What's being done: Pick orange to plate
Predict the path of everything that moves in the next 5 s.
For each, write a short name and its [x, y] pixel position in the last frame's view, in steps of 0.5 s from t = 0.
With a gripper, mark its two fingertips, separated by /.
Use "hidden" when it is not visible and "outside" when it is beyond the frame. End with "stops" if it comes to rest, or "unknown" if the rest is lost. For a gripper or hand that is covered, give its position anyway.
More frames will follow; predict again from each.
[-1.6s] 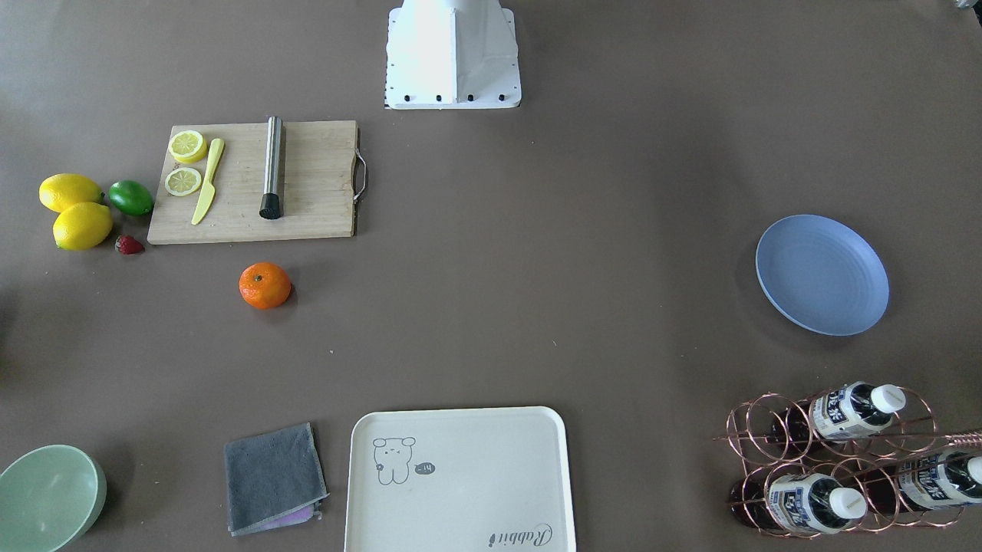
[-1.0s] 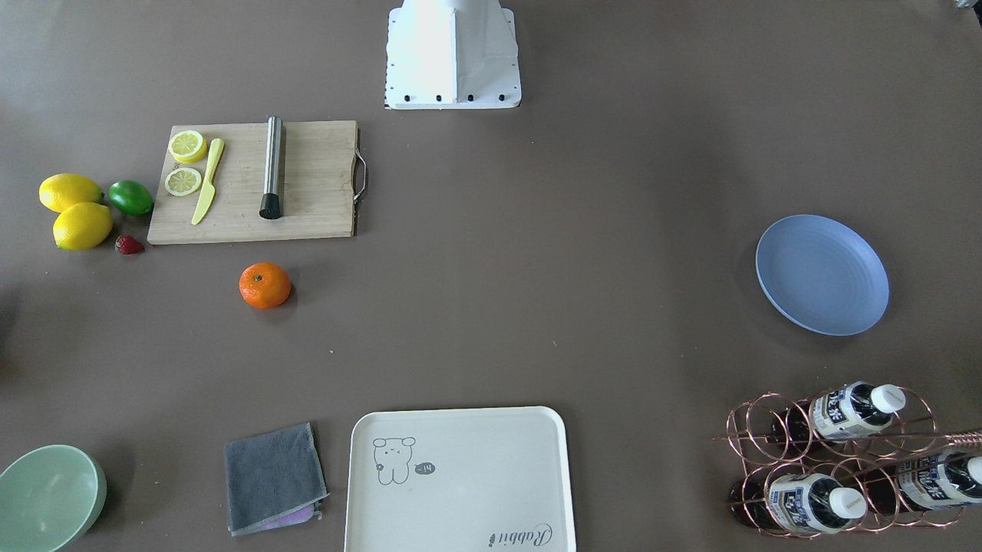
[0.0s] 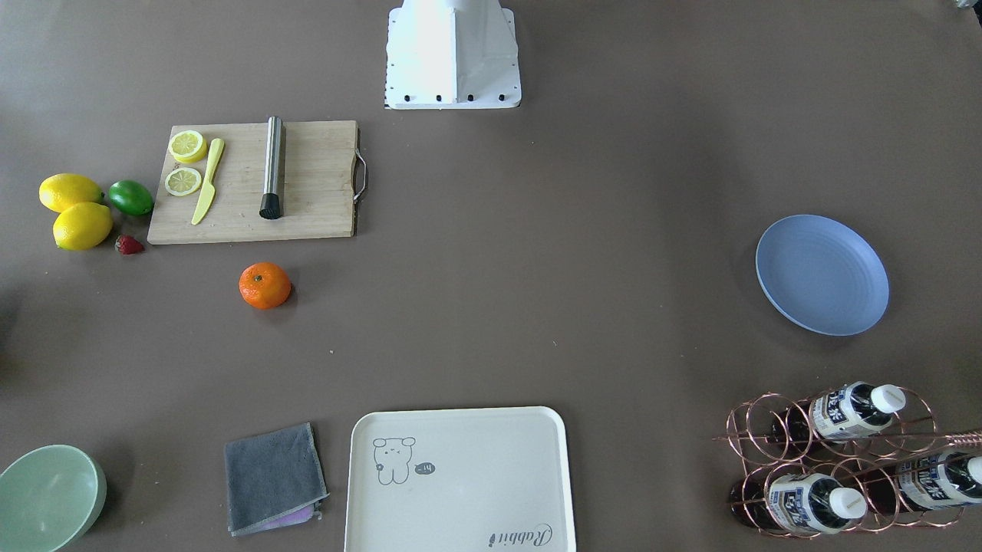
robot's left gripper: outside outside outside outside outside outside outside outside [969, 297]/[915, 286] [902, 289]/[856, 279] [885, 281]/[844, 271]

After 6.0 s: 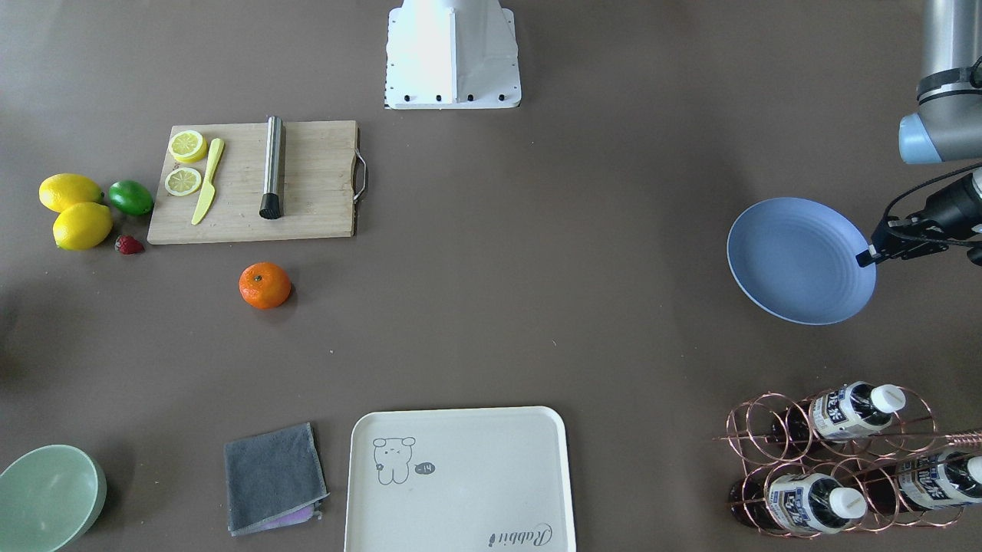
blue plate: [801, 261] [741, 268] [634, 266] [557, 262] [479, 258] [437, 256] stops
orange: [264, 285] [264, 285] [264, 285] [264, 285] [264, 285] [264, 285] [264, 285] [269, 282] [279, 275] [289, 269] [356, 246]
robot's left gripper: [861, 263]/[858, 263] [803, 262]/[801, 262] [668, 263]/[666, 262] [549, 257]/[547, 257] [500, 236]/[497, 236] [534, 256]/[505, 258] [588, 275]/[540, 277] [626, 291]/[574, 288] [627, 292]/[576, 289] [648, 297]/[596, 292] [804, 311]/[744, 292]
robot's right gripper: outside outside [6, 296]/outside [116, 307]/[51, 305] [164, 304]/[101, 303] [211, 297]/[149, 298] [269, 285]/[210, 287] [289, 294]/[232, 295] [293, 295]/[245, 295] [314, 278]/[269, 279] [380, 255]/[335, 256]

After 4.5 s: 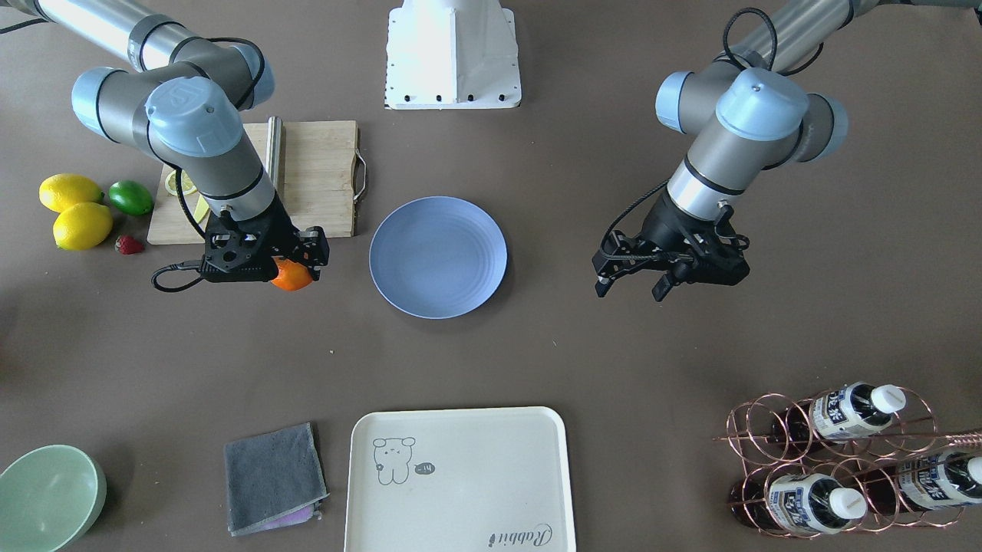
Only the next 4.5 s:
orange: [290, 268] [361, 244] [392, 243] [417, 246] [442, 248] stops
robot's left gripper: [656, 298]/[603, 293] [817, 311]/[755, 292] [949, 297]/[882, 284] [980, 284]/[914, 275] [978, 282]/[912, 273] outside/[923, 257] outside/[965, 231] outside outside outside
robot's right gripper: [318, 276]/[273, 278] [385, 253]/[340, 255] [433, 249]/[391, 250] [460, 257]/[419, 258] [467, 254]/[413, 253] [394, 215]/[331, 211] [107, 213]/[32, 216] outside outside outside

